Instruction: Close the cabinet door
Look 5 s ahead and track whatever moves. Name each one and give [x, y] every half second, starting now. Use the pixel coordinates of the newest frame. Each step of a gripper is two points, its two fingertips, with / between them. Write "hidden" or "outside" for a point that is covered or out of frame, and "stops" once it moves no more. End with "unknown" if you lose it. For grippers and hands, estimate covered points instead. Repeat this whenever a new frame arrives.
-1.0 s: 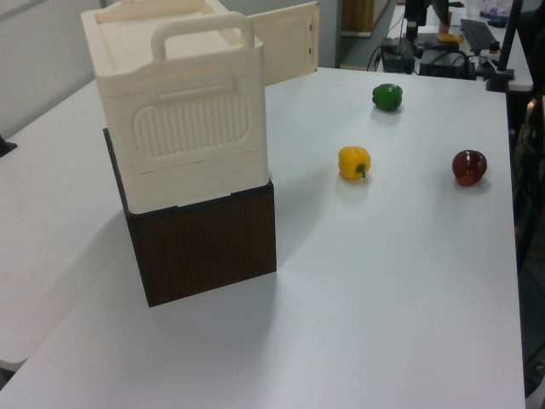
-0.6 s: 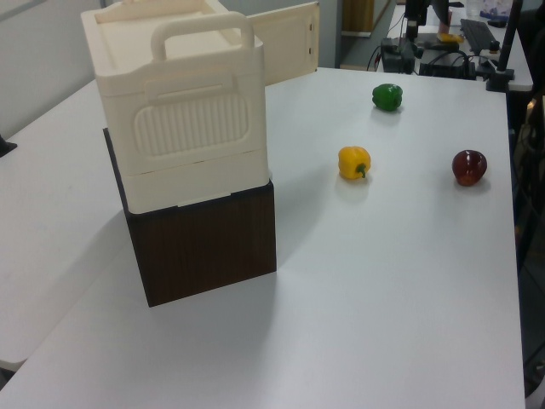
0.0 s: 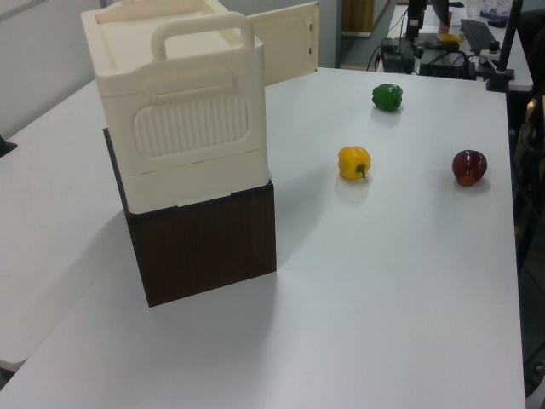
cream cabinet door: [273, 48] [273, 48] [273, 48] [273, 48] [271, 48] [272, 56] [261, 69] [249, 78] [242, 79] [235, 80] hidden
cream plastic cabinet: [179, 102] [179, 102] [179, 102] [179, 102] [176, 102] [170, 101] stops
gripper: [418, 29]/[414, 38] [408, 44]/[408, 46] [359, 39]/[359, 39] [320, 22]/[320, 23] [308, 27]/[308, 27] [313, 38]/[313, 38] [315, 48]/[316, 50] [298, 75]/[300, 78] [266, 86]/[267, 89] [251, 94]/[251, 96] [245, 88]/[246, 90]

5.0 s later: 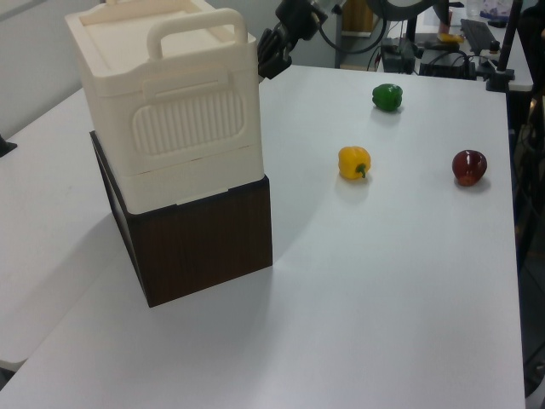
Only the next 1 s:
gripper: [245, 88]/[246, 90] [292, 76]/[293, 77] [370, 57]/[366, 62]

